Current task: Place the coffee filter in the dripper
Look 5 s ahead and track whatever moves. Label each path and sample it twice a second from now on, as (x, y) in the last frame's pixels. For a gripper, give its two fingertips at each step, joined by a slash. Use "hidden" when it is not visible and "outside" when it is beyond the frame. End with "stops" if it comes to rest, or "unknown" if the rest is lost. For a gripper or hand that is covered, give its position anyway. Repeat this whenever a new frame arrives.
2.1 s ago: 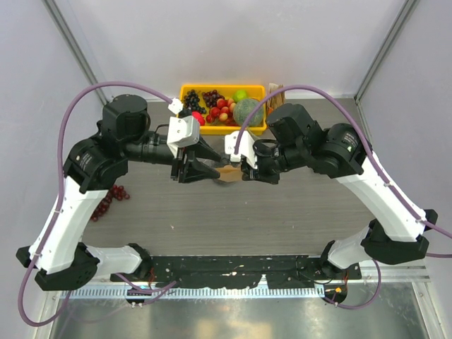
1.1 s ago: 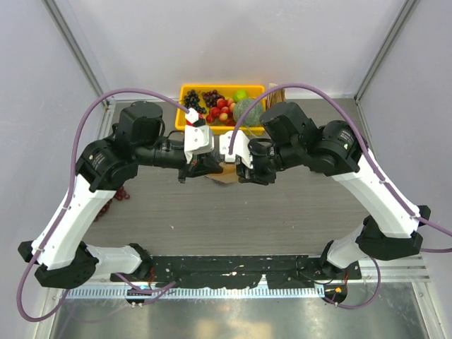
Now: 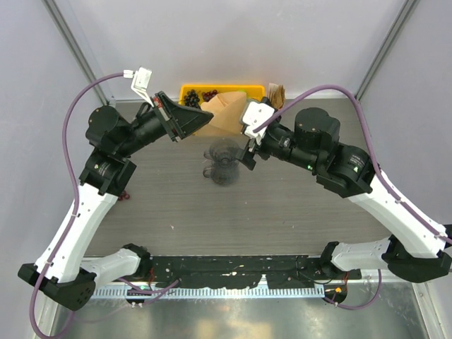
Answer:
brown paper coffee filter: (223, 114) (223, 113) (220, 119) (225, 140) (226, 156) (226, 162) (227, 161) (229, 160) (231, 157) (230, 162) (233, 152)
robot's left gripper: (213, 113)/(213, 113) (213, 115)/(213, 115) (210, 115)/(215, 118) (198, 124)/(205, 149) (201, 151)/(202, 186) (223, 153)/(223, 189) (228, 150)/(226, 185) (226, 164)/(226, 167) (224, 163)/(224, 163) (224, 166)/(224, 167) (229, 156)/(229, 156)
robot's right gripper: (229, 147)/(243, 116) (230, 134)/(239, 115) (232, 136)/(236, 127) (239, 152)/(239, 149) (236, 172)/(237, 170) (235, 177)/(235, 176) (235, 178)/(235, 176) (236, 178)/(235, 170) (238, 166)/(240, 150) (239, 156)/(239, 153) (234, 174)/(235, 161)

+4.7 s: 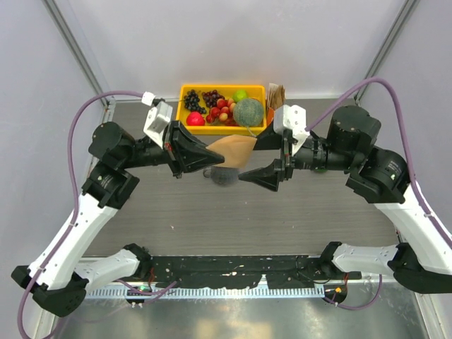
brown paper coffee filter: (232, 151) (234, 153) (231, 153) (228, 150) (227, 157) (225, 174) (220, 176) (219, 149) stops
robot's left gripper: (225, 157)/(225, 157) (226, 154)/(226, 154) (221, 154)/(220, 168) (217, 161)/(217, 161) (211, 148)/(208, 175) (201, 150)/(201, 179) (215, 171)/(215, 175) (213, 144)/(213, 144) (216, 141)/(216, 142) (216, 144)/(216, 144) (219, 147)/(219, 147)
robot's right gripper: (239, 175)/(242, 147) (233, 166)/(233, 166) (233, 168)/(233, 167) (236, 171)/(237, 162) (240, 171)/(240, 170) (242, 185)/(242, 184) (236, 187)/(236, 185) (242, 174)/(246, 145) (231, 157)/(235, 137) (234, 156)/(237, 134) (234, 155)/(237, 137)

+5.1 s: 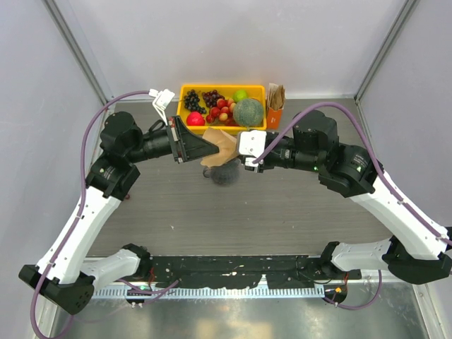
brown paper coffee filter: (219, 147) (218, 148) (222, 141) (222, 144) (220, 152) (221, 166) (222, 166) (223, 166) (226, 164) stops
robot's left gripper: (219, 147)/(219, 147) (219, 147)/(219, 147) (221, 143)/(221, 143) (215, 142)/(220, 143) (183, 133)/(186, 164) (202, 148)/(204, 184) (212, 161)/(213, 179) (215, 157)/(215, 191) (215, 160)/(217, 182) (216, 170)/(216, 170) (214, 165)/(215, 174)
robot's right gripper: (235, 154)/(236, 141) (233, 161)/(236, 134) (232, 147)/(236, 130) (234, 148)/(235, 140) (232, 156)/(232, 153) (229, 170)/(229, 169) (229, 172)/(229, 171) (229, 171)/(229, 170) (228, 173)/(228, 173) (232, 183)/(231, 167) (236, 177)/(236, 177)

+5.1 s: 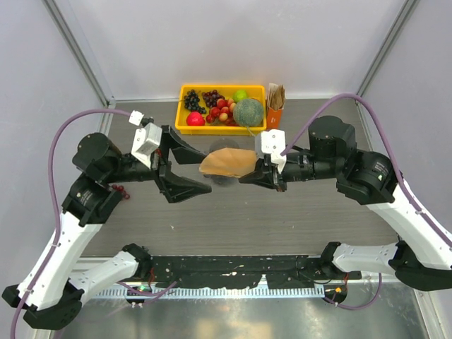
brown paper coffee filter: (228, 162) (228, 174) (223, 183) (224, 177) (227, 119) (225, 113) (223, 121) (224, 128) (226, 134) (221, 151) (227, 146)
robot's left gripper: (212, 160)/(212, 187) (198, 151)/(199, 179) (216, 158)/(218, 179) (222, 173)/(222, 173) (214, 119)/(214, 120) (218, 109)/(218, 109) (223, 111)/(223, 111) (224, 116)/(224, 116) (213, 125)/(214, 125) (216, 148)/(216, 148) (218, 144)/(219, 145)
robot's right gripper: (239, 179)/(239, 179) (243, 186)/(243, 186) (239, 191)/(239, 190) (239, 186)/(238, 168) (255, 128)/(267, 110) (226, 119)/(229, 114) (231, 117)/(235, 112) (236, 123)/(243, 113) (252, 130)/(268, 105) (257, 138)/(279, 114) (260, 144)/(281, 121)

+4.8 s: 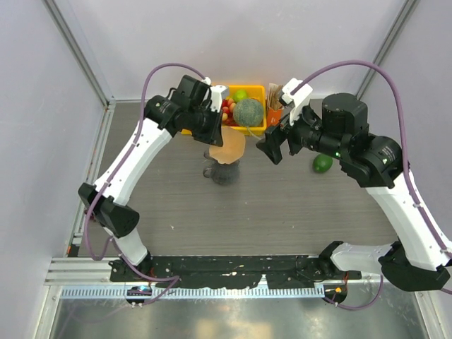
robot's left gripper: (221, 143)/(221, 143) (212, 144)/(226, 146) (178, 132)/(191, 134) (205, 146)/(206, 146) (215, 147)/(215, 146) (207, 144)/(211, 142) (168, 148)/(172, 145) (162, 151)/(166, 147) stops
robot's right gripper: (258, 144)/(279, 121) (261, 143)/(283, 121) (246, 136)/(258, 120) (225, 140)/(228, 137) (225, 146)/(225, 146) (225, 149)/(225, 149) (222, 158)/(222, 158) stops

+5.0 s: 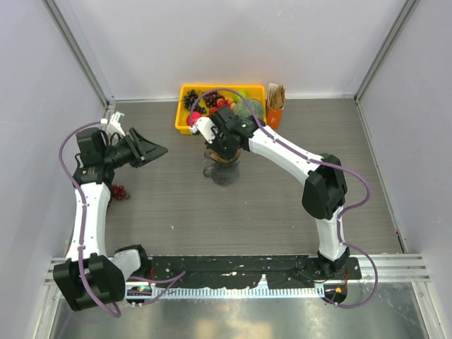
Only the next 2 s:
robot's left gripper: (162, 152)/(166, 149) (167, 152)/(171, 149) (172, 143)/(175, 142) (169, 125)/(176, 126) (157, 147)/(177, 151)
robot's right gripper: (223, 157)/(223, 157) (223, 154)/(223, 154) (229, 132)/(229, 132) (286, 119)/(286, 119) (292, 152)/(313, 147)

